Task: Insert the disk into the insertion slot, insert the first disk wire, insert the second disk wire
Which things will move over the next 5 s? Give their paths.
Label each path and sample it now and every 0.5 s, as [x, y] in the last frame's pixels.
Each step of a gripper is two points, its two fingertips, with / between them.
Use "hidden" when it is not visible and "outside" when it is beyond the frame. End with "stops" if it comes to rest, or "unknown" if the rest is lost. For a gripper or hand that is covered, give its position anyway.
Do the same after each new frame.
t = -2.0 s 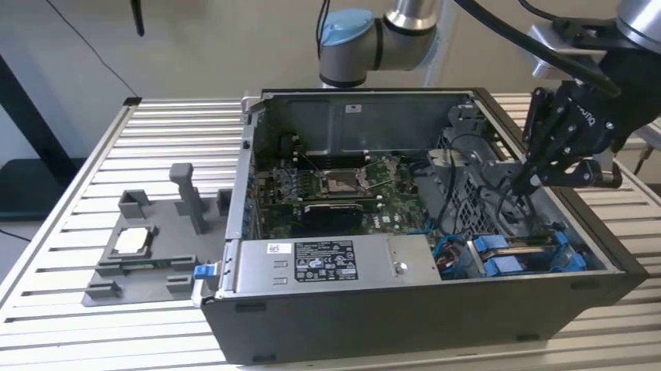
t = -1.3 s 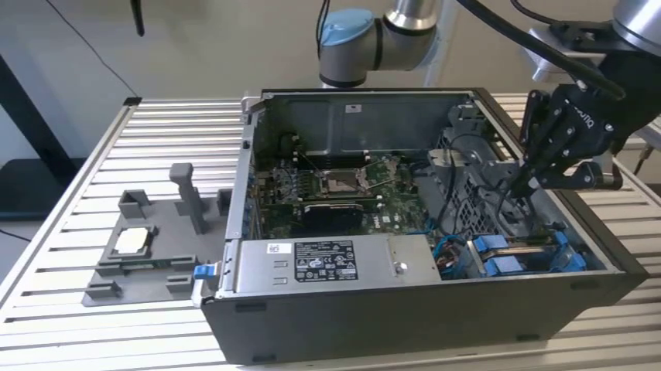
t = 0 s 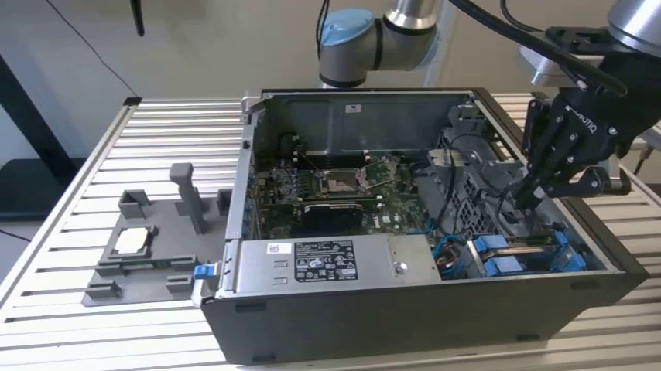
gripper: [524, 195]/[527, 199] [525, 197]/[528, 201] [525, 201]/[527, 205] [527, 205]/[530, 210] [527, 207]/[530, 211] [530, 209]/[533, 213] [531, 212]/[534, 216] [533, 214]/[536, 218] [533, 214]/[536, 218] stops

